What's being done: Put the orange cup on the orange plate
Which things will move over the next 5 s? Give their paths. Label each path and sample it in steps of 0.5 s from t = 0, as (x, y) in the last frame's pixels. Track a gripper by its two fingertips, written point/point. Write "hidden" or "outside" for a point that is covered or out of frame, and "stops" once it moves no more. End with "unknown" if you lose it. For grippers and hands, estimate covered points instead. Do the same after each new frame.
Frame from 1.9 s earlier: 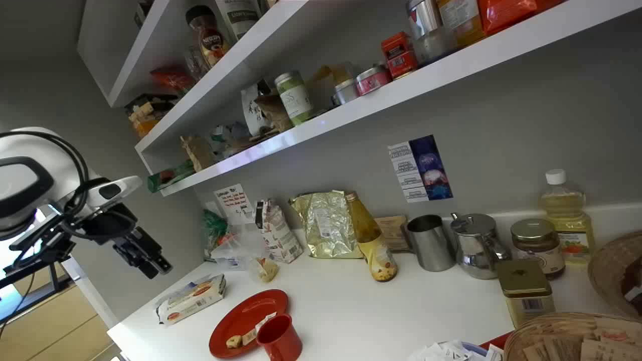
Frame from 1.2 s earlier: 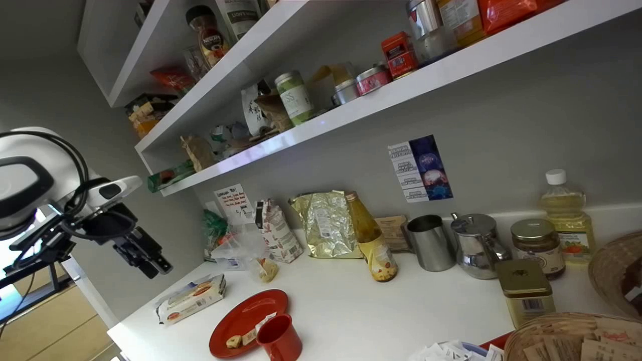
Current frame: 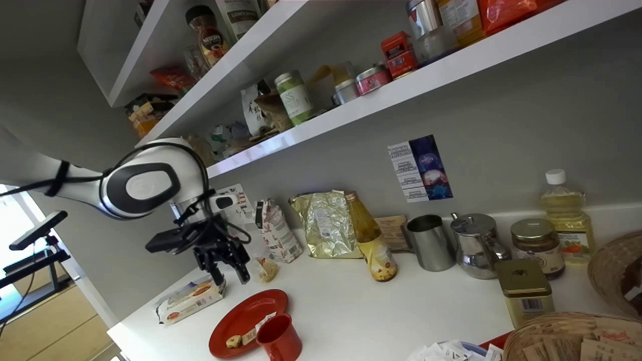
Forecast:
gripper: (247, 283)/(222, 285) (256, 302)/(229, 304) (254, 314)/(227, 317) (255, 318)/(230, 320) (272, 325)/(249, 324) (282, 321)/(259, 320) (281, 322)/(258, 321) (281, 329)/(257, 328) (275, 332)/(259, 331) (268, 333)/(266, 332) (272, 325)/(270, 325)

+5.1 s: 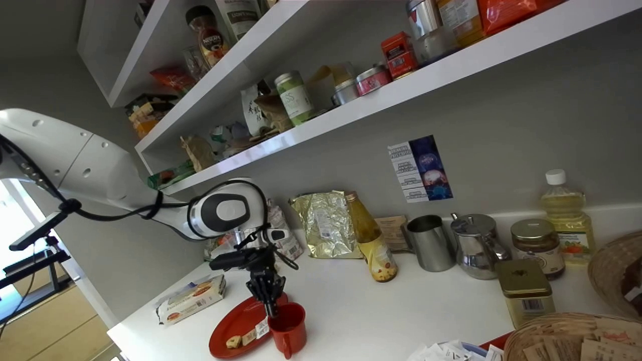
orange cup: (288, 329) (276, 305) (261, 284) (250, 284) (247, 289) (247, 293) (249, 303) (249, 305) (248, 307) stops
gripper: (275, 318)/(273, 318) (275, 290)/(273, 290) (248, 276)/(246, 277) (236, 279)/(235, 280) (233, 283)/(232, 284) (236, 289)/(234, 290) (236, 298)/(234, 299) (237, 299)/(235, 300) (235, 303)/(233, 304) (231, 305)/(230, 306) (235, 302)/(227, 308)

